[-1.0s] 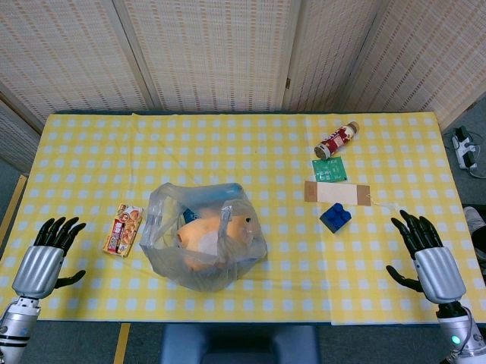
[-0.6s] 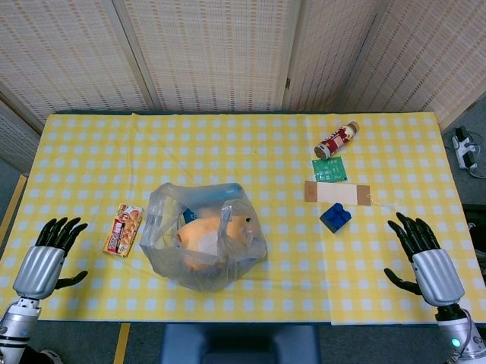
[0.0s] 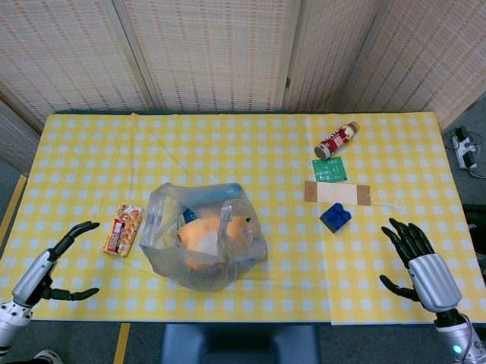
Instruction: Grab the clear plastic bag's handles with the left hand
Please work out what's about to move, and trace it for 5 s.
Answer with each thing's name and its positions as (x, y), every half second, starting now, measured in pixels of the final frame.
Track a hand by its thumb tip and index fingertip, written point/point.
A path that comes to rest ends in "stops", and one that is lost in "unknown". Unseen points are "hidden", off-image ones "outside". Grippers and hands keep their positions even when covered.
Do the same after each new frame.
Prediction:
clear plastic bag with contents: (204, 235) (204, 235) (204, 235) (204, 235) (204, 235) (205, 236) (209, 237) (211, 237) stops
left hand: (99, 290)/(99, 224) (113, 294)/(125, 221) (129, 282)/(134, 221) (143, 276)/(143, 223) (158, 281)/(167, 230) (174, 282)/(189, 233) (190, 284)/(210, 235) (204, 289)/(227, 234) (207, 280)/(238, 221) (208, 278)/(241, 220) (214, 286)/(253, 231)
right hand: (380, 276)/(381, 227) (380, 278)/(381, 228) (380, 278)/(382, 228) (383, 278)/(384, 228) (385, 279)/(387, 228) (385, 281)/(387, 230) (383, 281)/(386, 231) (383, 281)/(388, 231) stops

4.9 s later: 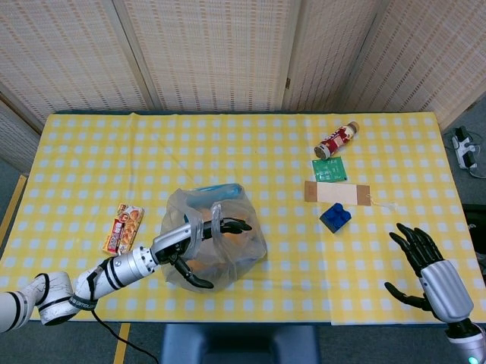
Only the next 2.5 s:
clear plastic bag with contents: (213, 237) (216, 236) (212, 234) (209, 223) (206, 206) (204, 196)
left hand: (213, 286)/(251, 228) (217, 287)/(260, 243) (211, 253)/(221, 236) (208, 218)/(203, 212) (206, 182)/(201, 177) (204, 160)/(199, 155)
right hand: (385, 283)/(390, 233) (386, 284)/(391, 233) (382, 287)/(385, 237) (380, 289)/(382, 239) (379, 291)/(380, 241) (378, 292)/(379, 242)

